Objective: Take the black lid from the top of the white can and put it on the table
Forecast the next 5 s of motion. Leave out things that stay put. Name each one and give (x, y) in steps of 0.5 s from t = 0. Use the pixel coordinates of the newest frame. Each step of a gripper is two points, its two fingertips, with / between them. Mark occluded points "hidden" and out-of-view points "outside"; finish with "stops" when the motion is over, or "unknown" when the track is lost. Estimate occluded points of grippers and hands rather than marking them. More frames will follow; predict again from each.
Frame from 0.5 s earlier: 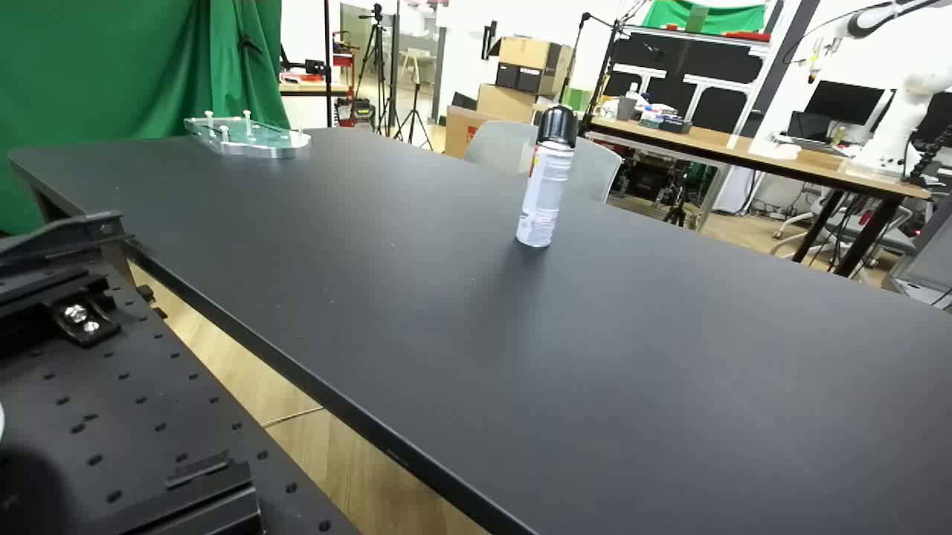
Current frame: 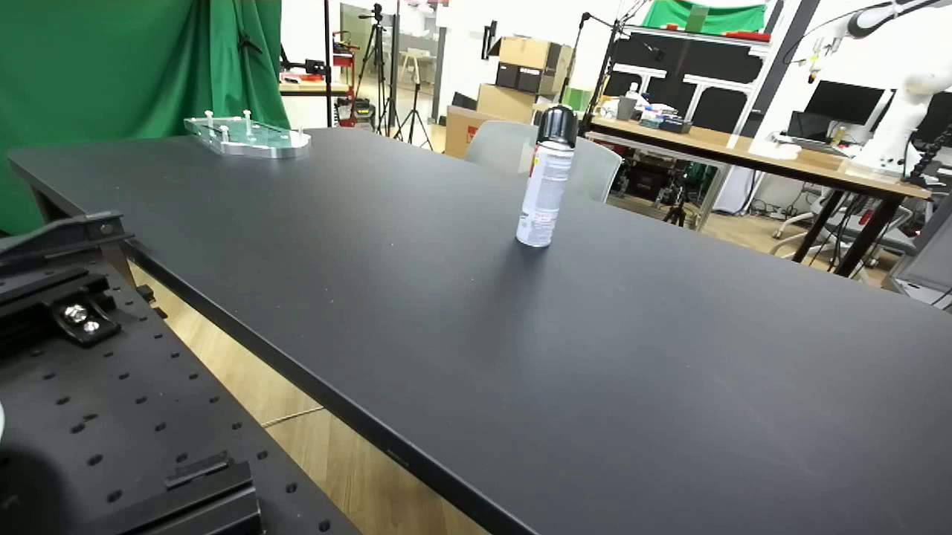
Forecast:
black lid: (558, 128) (558, 128) (558, 128) (558, 128) (558, 128) (558, 128) (557, 128) (559, 112) (558, 73) (547, 58) (552, 103)
black two-finger gripper: outside outside (564, 40)/(649, 58) (557, 69)/(635, 87) (534, 92)/(605, 104) (535, 105)/(607, 118) (530, 117)/(586, 129) (533, 110)/(581, 119) (534, 67)/(580, 78) (524, 48)/(570, 65) (527, 92)/(576, 112)

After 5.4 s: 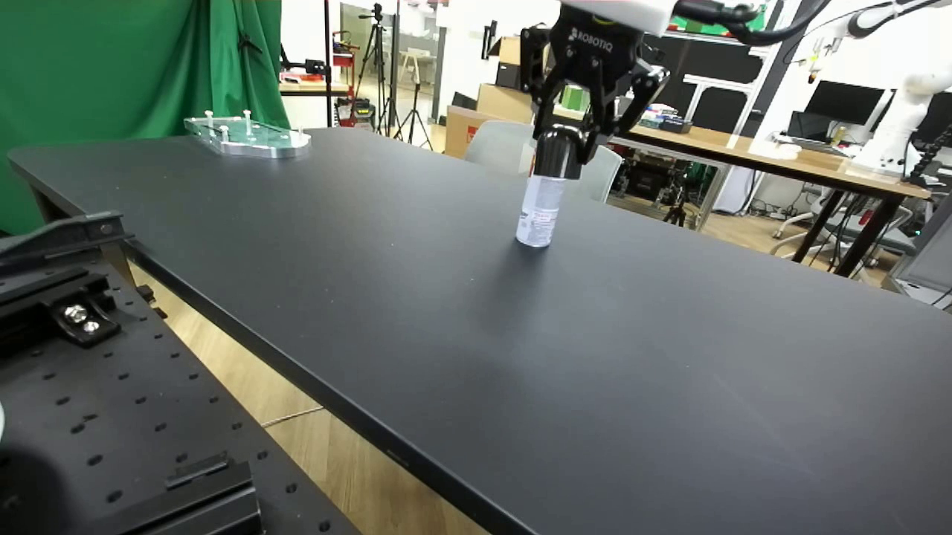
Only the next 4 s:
black lid: (559, 153) (577, 185) (588, 203) (596, 213) (597, 226) (605, 254) (605, 263) stops
black two-finger gripper: (535, 140)/(586, 162) (554, 169)/(602, 195) (566, 185)/(612, 213) (574, 195)/(620, 224) (574, 208)/(620, 236) (584, 236)/(629, 264) (591, 238)/(639, 272) (602, 226)/(664, 268) (620, 214)/(695, 254)

